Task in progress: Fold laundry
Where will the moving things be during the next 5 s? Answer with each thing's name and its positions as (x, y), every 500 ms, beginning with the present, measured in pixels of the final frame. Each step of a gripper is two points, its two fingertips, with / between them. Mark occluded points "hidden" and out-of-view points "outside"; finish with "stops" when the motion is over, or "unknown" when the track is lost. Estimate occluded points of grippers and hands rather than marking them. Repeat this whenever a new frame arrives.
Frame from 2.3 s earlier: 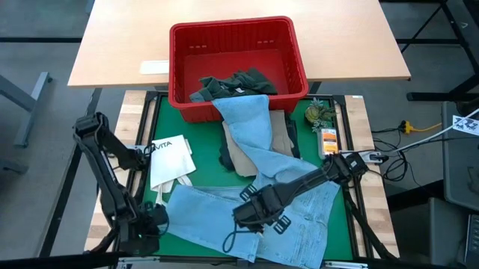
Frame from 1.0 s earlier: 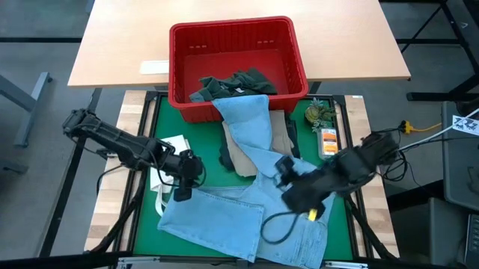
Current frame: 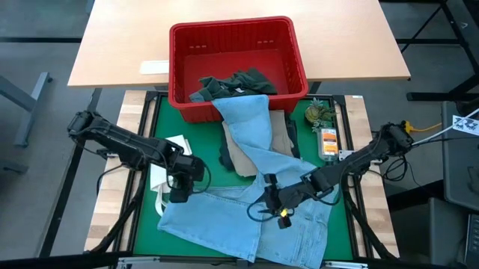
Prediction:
left gripper: (196, 196)/(199, 178) (202, 196)/(205, 179) (206, 194)/(207, 178) (206, 195)/(208, 178) (206, 195)/(209, 178) (211, 186)/(212, 169) (206, 193)/(208, 177) (204, 194)/(206, 188) stops

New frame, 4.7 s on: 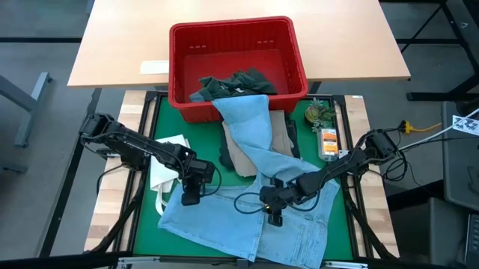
left gripper: (204, 193)/(205, 191) (204, 193)/(205, 191) (200, 192)/(201, 189) (192, 187)/(193, 185) (190, 184)/(190, 181) (189, 184)/(190, 182) (189, 185)/(189, 182) (183, 185)/(183, 182) (180, 189)/(183, 177) (173, 198)/(180, 185) (174, 196)/(182, 183)
right gripper: (263, 211)/(261, 197) (260, 207)/(260, 204) (258, 207)/(257, 204) (249, 200)/(248, 197) (249, 193)/(248, 190) (247, 192)/(246, 189) (244, 193)/(243, 190) (247, 205)/(242, 195) (245, 208)/(239, 195) stops

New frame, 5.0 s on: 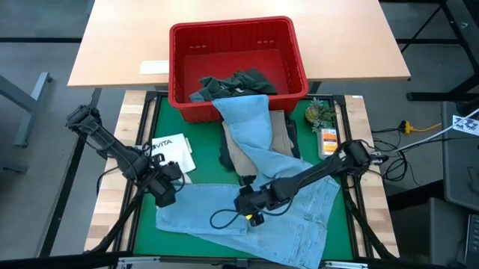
left gripper: (174, 196)/(182, 183) (174, 198)/(183, 186) (173, 196)/(178, 189) (171, 194)/(174, 191) (169, 197)/(172, 194) (166, 206)/(168, 204) (164, 218)/(165, 215) (162, 222)/(163, 218) (165, 224)/(164, 217) (176, 217)/(172, 206) (173, 213)/(177, 201)
right gripper: (245, 210)/(239, 197) (246, 211)/(240, 197) (246, 211)/(240, 197) (246, 211)/(240, 197) (246, 214)/(240, 200) (246, 226)/(239, 213) (246, 229)/(238, 216) (248, 228)/(239, 215) (249, 226)/(241, 212) stops

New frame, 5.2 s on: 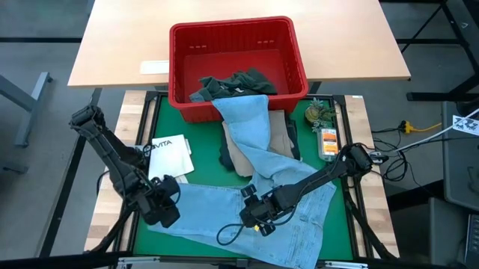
white tote bag: (170, 164) (170, 164) (170, 164) (170, 164) (170, 165) (170, 168) (171, 171) (172, 177) (174, 179) stops
left gripper: (171, 213)/(178, 200) (169, 212)/(178, 200) (160, 207)/(171, 195) (159, 207)/(168, 198) (163, 208)/(167, 205) (166, 211)/(168, 208) (166, 210)/(168, 208) (171, 212)/(172, 210) (180, 208)/(181, 206) (189, 201)/(190, 199) (190, 200)/(192, 197)
right gripper: (251, 223)/(243, 210) (251, 223)/(243, 210) (252, 223)/(244, 209) (252, 223)/(244, 209) (252, 223)/(244, 209) (253, 222)/(245, 209) (255, 221)/(247, 207) (258, 217)/(249, 203) (248, 213)/(241, 200) (230, 210)/(224, 198) (215, 210)/(209, 197)

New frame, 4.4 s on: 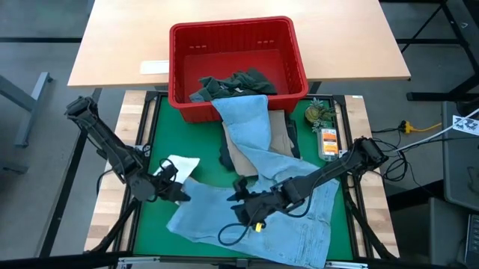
left gripper: (189, 201)/(190, 199) (190, 200)/(191, 198) (191, 199)/(193, 196) (191, 199)/(192, 197) (191, 200)/(192, 198) (189, 205)/(191, 202) (188, 204)/(189, 201) (188, 200)/(190, 198) (181, 197)/(182, 194) (182, 193)/(183, 191) (187, 194)/(189, 192)
right gripper: (233, 210)/(228, 198) (218, 210)/(212, 197) (203, 209)/(196, 196) (193, 208)/(187, 195) (196, 207)/(192, 194) (203, 208)/(200, 194) (207, 209)/(204, 195) stops

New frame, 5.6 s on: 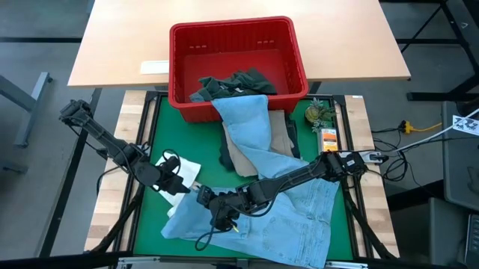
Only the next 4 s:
left gripper: (189, 193)/(190, 191) (189, 194)/(191, 192) (189, 202)/(191, 199) (199, 192)/(200, 190) (209, 189)/(210, 187) (217, 189)/(218, 187) (221, 188)/(222, 185) (222, 185)/(223, 183) (224, 183)/(225, 181)
right gripper: (204, 209)/(201, 195) (204, 209)/(201, 195) (204, 209)/(202, 195) (202, 210)/(200, 196) (202, 213)/(199, 199) (205, 226)/(203, 211) (207, 216)/(207, 201) (206, 212)/(207, 197) (206, 211)/(207, 197)

